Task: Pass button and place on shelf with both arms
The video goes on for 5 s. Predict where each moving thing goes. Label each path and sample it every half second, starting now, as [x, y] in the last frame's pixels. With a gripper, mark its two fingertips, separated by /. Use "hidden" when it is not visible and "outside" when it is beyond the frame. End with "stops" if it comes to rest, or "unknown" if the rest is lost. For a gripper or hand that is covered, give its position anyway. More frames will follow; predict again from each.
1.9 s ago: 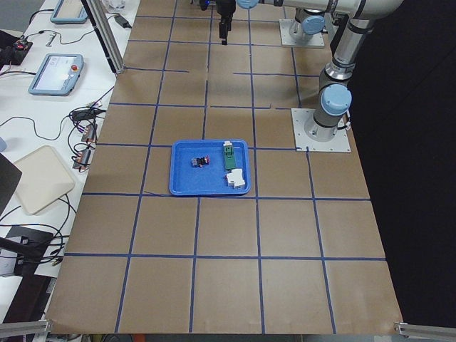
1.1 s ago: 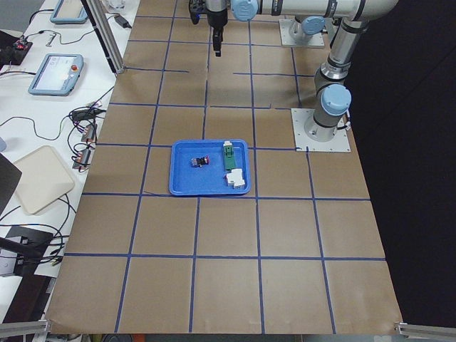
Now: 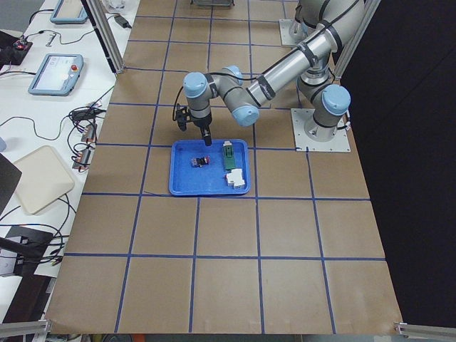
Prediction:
red and black push button: [200, 162] [200, 162] [199, 161] [198, 161] [196, 160] [196, 160] [195, 160] [193, 160] [189, 153] [184, 130] [186, 89]
robot's left gripper: [209, 144]/[205, 128] [208, 162]/[205, 146] [212, 166]/[209, 152] [212, 164]/[211, 157] [205, 154]/[205, 154] [203, 156]/[204, 148] [201, 162]/[199, 146] [199, 162]/[198, 152] [194, 158]/[196, 152] [188, 136]/[193, 131] [183, 96]/[191, 93]

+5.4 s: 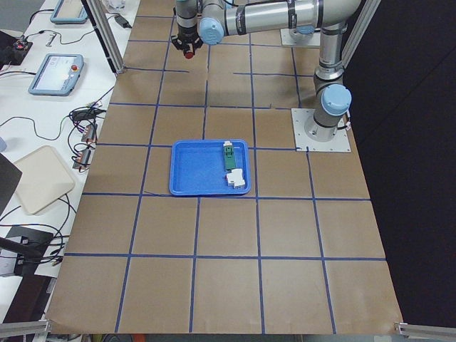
robot's left gripper: [187, 53]/[194, 53] [197, 16]/[204, 17] outside outside outside outside outside outside outside outside outside

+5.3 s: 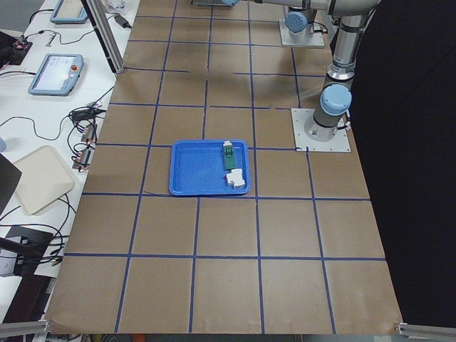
robot's left gripper: outside [191, 25]/[209, 22] [190, 36]/[204, 28] [194, 36]/[207, 26] [202, 43]/[211, 31] [211, 48]/[215, 35] [217, 49]/[219, 35] stops

